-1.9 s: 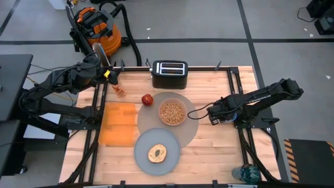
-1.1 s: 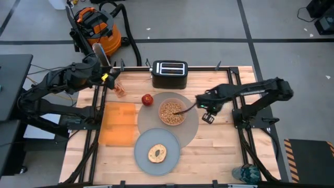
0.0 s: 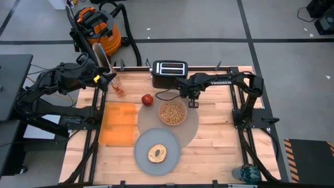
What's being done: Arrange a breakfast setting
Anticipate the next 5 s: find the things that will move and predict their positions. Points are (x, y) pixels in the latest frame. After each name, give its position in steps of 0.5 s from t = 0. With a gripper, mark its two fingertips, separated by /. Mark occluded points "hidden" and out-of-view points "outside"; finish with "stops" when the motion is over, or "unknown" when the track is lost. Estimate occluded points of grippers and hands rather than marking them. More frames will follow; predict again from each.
blue-grey plate: (157, 152) (157, 152) (157, 152) (157, 152) (157, 152) (157, 152) (157, 152) (157, 152) (153, 150) (153, 145) (155, 139)
bagel half: (157, 154) (157, 154) (157, 154) (157, 154) (157, 154) (157, 154) (157, 154) (157, 154) (154, 152) (154, 146) (155, 140)
robot's left gripper: (110, 68)/(117, 74) (110, 68)/(117, 73) (110, 68)/(117, 73) (110, 68)/(117, 73) (121, 77)/(124, 86) (131, 97)/(131, 109) (135, 107)/(136, 118) (133, 112)/(134, 122) (130, 112)/(132, 122) (129, 115)/(130, 126) (128, 117)/(129, 129)
robot's right gripper: (193, 97)/(193, 97) (192, 98)/(192, 97) (190, 97)/(191, 93) (190, 95)/(192, 91) (192, 106)/(195, 102) (207, 131)/(212, 127) (189, 150)/(190, 142) (181, 168)/(183, 162) (174, 161)/(177, 155) (167, 170)/(171, 165) (166, 160)/(170, 155)

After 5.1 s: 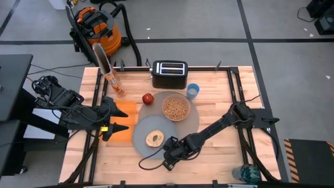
robot's left gripper: (128, 117)/(129, 128) (128, 116)/(129, 127) (127, 116)/(128, 127) (137, 117)/(138, 130) (141, 117)/(143, 129) (141, 118)/(143, 131) (141, 121)/(142, 133) stops
robot's right gripper: (168, 161)/(172, 156) (192, 139)/(196, 134) (192, 121)/(194, 114) (208, 152)/(212, 147) (250, 181)/(257, 177) (249, 176)/(261, 173) (248, 171)/(257, 165) (243, 173)/(254, 167) (243, 175)/(253, 168) (243, 174)/(251, 166) (247, 175)/(255, 166)

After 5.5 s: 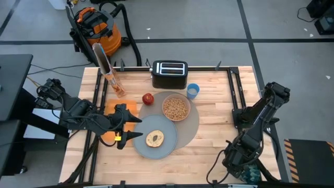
black spoon: hidden hidden hidden hidden hidden hidden hidden hidden hidden (188, 126) (180, 124)
robot's left gripper: (142, 121)/(143, 134) (142, 122)/(143, 134) (142, 122)/(143, 134) (142, 122)/(143, 134) (142, 122)/(143, 134) (142, 122)/(143, 134) (142, 122)/(143, 134) (143, 122)/(143, 135) (143, 129)/(143, 143) (163, 127)/(164, 140) (177, 118)/(180, 131)
robot's right gripper: (246, 175)/(253, 167) (246, 175)/(253, 167) (245, 176)/(252, 167) (246, 175)/(251, 168) (246, 176)/(252, 169) (252, 176)/(258, 169) (258, 175)/(264, 167) (254, 167)/(260, 161) (215, 140)/(220, 136) (190, 132)/(195, 128) (185, 129)/(191, 126)

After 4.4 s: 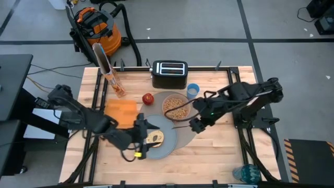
black spoon: (189, 126) (182, 125) (175, 122) (173, 122) (165, 119) (160, 115) (156, 112) (154, 114) (160, 111) (176, 106) (192, 111)
robot's left gripper: (159, 128)/(160, 142) (174, 121)/(177, 134) (180, 113)/(183, 122) (182, 116)/(182, 116) (176, 114)/(176, 114) (171, 104)/(171, 104) (165, 104)/(165, 104) (163, 107)/(163, 107) (165, 107)/(162, 113) (150, 121)/(147, 132) (138, 134)/(136, 145)
robot's right gripper: (194, 131)/(199, 127) (186, 131)/(191, 127) (182, 125)/(188, 122) (177, 123)/(183, 120) (177, 116)/(184, 112) (184, 114)/(189, 104) (153, 132)/(156, 122) (153, 133)/(153, 131) (154, 133)/(154, 132) (176, 125)/(176, 125) (192, 132)/(192, 132)

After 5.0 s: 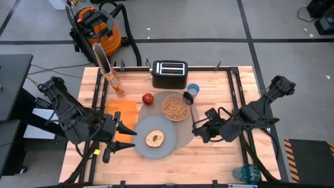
black spoon: (192, 111) (201, 122) (199, 120) (194, 118) stops
robot's right gripper: (192, 132)/(192, 132) (200, 139)/(200, 139) (197, 134)/(197, 134) (193, 132)/(194, 132) (190, 132)/(190, 133) (190, 132)/(191, 133) (192, 133)/(194, 134) (192, 132)/(195, 134) (190, 130)/(193, 130) (191, 125)/(195, 125) (191, 121)/(194, 120)

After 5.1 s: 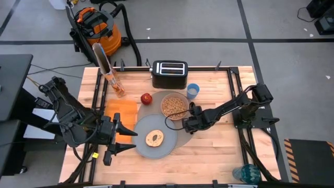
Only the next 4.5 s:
robot's left gripper: (138, 135)/(136, 146) (138, 135)/(136, 146) (138, 135)/(136, 146) (142, 135)/(141, 146) (153, 134)/(153, 135) (159, 106)/(159, 107) (144, 94)/(144, 96) (125, 89)/(125, 91) (116, 93)/(116, 94) (112, 97)/(111, 99)
robot's right gripper: (191, 120)/(194, 120) (192, 121)/(194, 120) (192, 122)/(194, 122) (194, 121)/(196, 120) (190, 135)/(190, 135) (186, 129)/(186, 127) (192, 113)/(191, 111) (204, 98)/(203, 96) (212, 100)/(212, 98) (220, 101)/(220, 100)

